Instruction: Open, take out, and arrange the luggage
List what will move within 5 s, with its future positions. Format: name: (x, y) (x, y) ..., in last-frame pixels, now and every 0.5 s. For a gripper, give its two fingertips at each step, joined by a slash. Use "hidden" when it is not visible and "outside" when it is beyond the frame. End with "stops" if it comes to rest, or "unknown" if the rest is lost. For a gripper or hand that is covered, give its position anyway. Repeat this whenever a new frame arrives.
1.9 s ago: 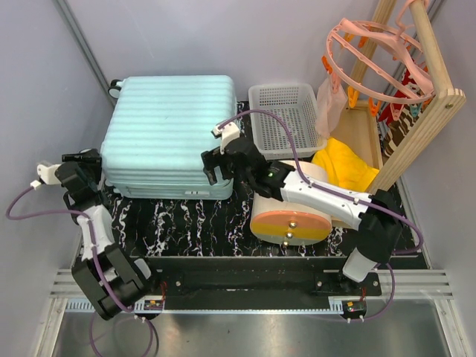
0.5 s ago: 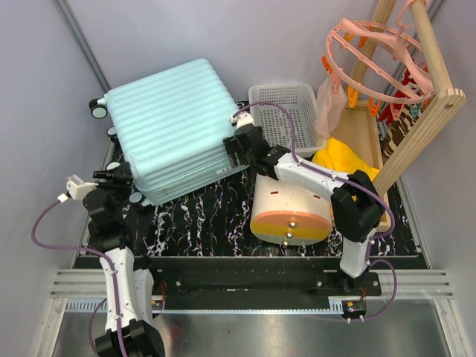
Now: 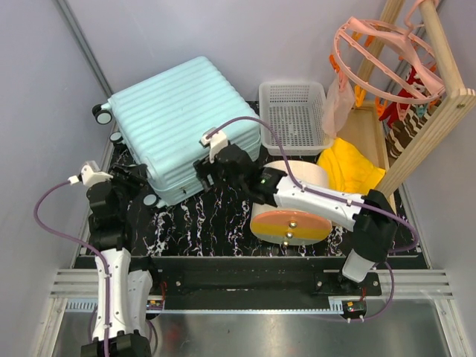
robot's left gripper: (135, 177)/(145, 166) (137, 175)/(150, 166) (136, 176)/(150, 166) (136, 176)/(150, 166) (137, 175)/(150, 166) (137, 175)/(151, 166) (137, 175)/(151, 166) (127, 184)/(149, 171) (141, 198)/(162, 187) (137, 190)/(159, 183) (135, 187)/(152, 183)
robot's right gripper: (199, 175)/(217, 163) (189, 201)/(201, 190) (182, 197)/(192, 188) (187, 191)/(188, 190) (185, 193)/(185, 193) (171, 201)/(171, 201) (164, 219)/(171, 204) (186, 175)/(205, 159) (204, 149)/(224, 141) (206, 150)/(225, 144) (206, 152)/(225, 147)

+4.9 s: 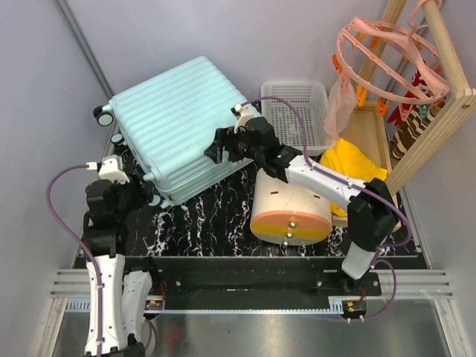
robot's left gripper: (136, 188)/(151, 184) (142, 182)/(149, 181) (142, 183)/(152, 181) (144, 184)/(153, 182) (145, 182)/(153, 180) (139, 171)/(164, 173) (143, 167)/(166, 175) (148, 168)/(166, 176) (149, 172)/(166, 179) (155, 173)/(169, 179) (161, 179)/(175, 185)
robot's right gripper: (206, 152)/(225, 147) (206, 153)/(225, 149) (216, 154)/(235, 151) (219, 157)/(237, 153) stops

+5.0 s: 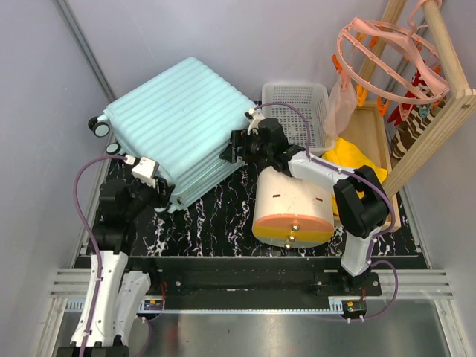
light blue suitcase: (178, 132) (166, 136) (164, 133) (169, 128) stops
cream and orange round drawer box: (293, 207) (293, 207) (293, 207) (293, 207) (296, 207) (300, 207) (303, 208) (305, 208) (307, 208) (311, 208) (314, 208)
robot's left gripper: (161, 179)/(175, 185) (162, 184)/(177, 190) (173, 177)/(188, 182) (187, 173)/(200, 176) (193, 171)/(205, 173) stops
robot's right gripper: (221, 156)/(237, 153) (214, 153)/(228, 151) (212, 148)/(229, 146) (219, 153)/(237, 146) (209, 194)/(223, 185) (200, 181)/(211, 174) (204, 194)/(215, 187) (203, 195)/(213, 188) (202, 187)/(209, 182) (205, 185)/(206, 184) (200, 189)/(200, 188)

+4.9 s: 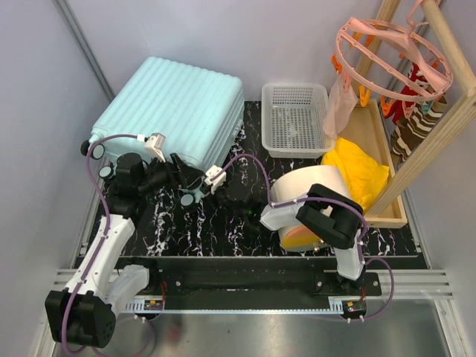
robot's left gripper: (191, 170)/(203, 171) (189, 169)/(201, 169) (191, 169)/(201, 168) (198, 168)/(208, 167) (175, 156)/(195, 157) (154, 178)/(175, 171) (156, 197)/(173, 187) (174, 202)/(188, 197) (195, 195)/(209, 197) (202, 191)/(214, 193) (205, 189)/(214, 191)
robot's right gripper: (202, 188)/(203, 187) (189, 189)/(189, 189) (183, 195)/(189, 188) (194, 208)/(208, 187) (203, 191)/(222, 175) (189, 177)/(212, 168) (184, 180)/(208, 171) (188, 177)/(205, 172) (192, 172)/(206, 169) stops

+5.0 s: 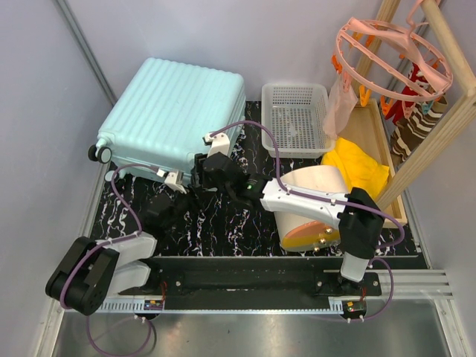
robot's left gripper: (205, 189)/(214, 191) (212, 189)/(212, 189) (199, 187)/(199, 187) (187, 183)/(193, 184) (201, 191)/(215, 195) (211, 187)/(224, 191) (215, 185)/(225, 188) (219, 185)/(219, 185) (211, 187)/(211, 187) (205, 185)/(205, 185) (213, 188)/(213, 188)
robot's right gripper: (195, 172)/(209, 168) (197, 171)/(211, 167) (199, 170)/(212, 167) (200, 171)/(213, 167) (201, 171)/(215, 167) (203, 171)/(216, 167) (204, 170)/(218, 166) stops

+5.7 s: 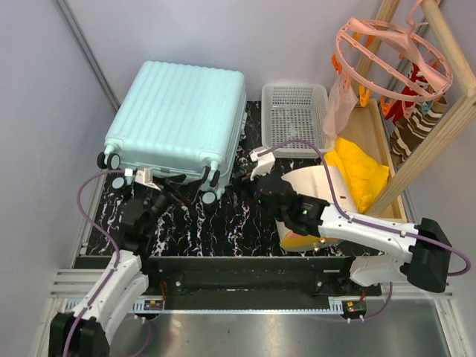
cream and orange round drawer box: (315, 208) (316, 208) (320, 209) (322, 209) (323, 208) stops
robot's left gripper: (186, 176)/(202, 179) (199, 171)/(213, 172) (210, 173)/(226, 175) (216, 178)/(227, 181) (216, 177)/(226, 178) (220, 176)/(229, 175) (223, 175)/(231, 174) (223, 172)/(231, 170) (221, 171)/(228, 169) (220, 171)/(227, 170) (218, 173)/(225, 172)
robot's right gripper: (226, 187)/(245, 179) (218, 202)/(232, 196) (216, 192)/(227, 188) (216, 190)/(226, 186) (213, 188)/(219, 185) (219, 183)/(219, 183) (217, 184)/(217, 184) (208, 184)/(208, 184) (196, 187)/(196, 187) (182, 225)/(190, 211) (204, 218)/(221, 199)

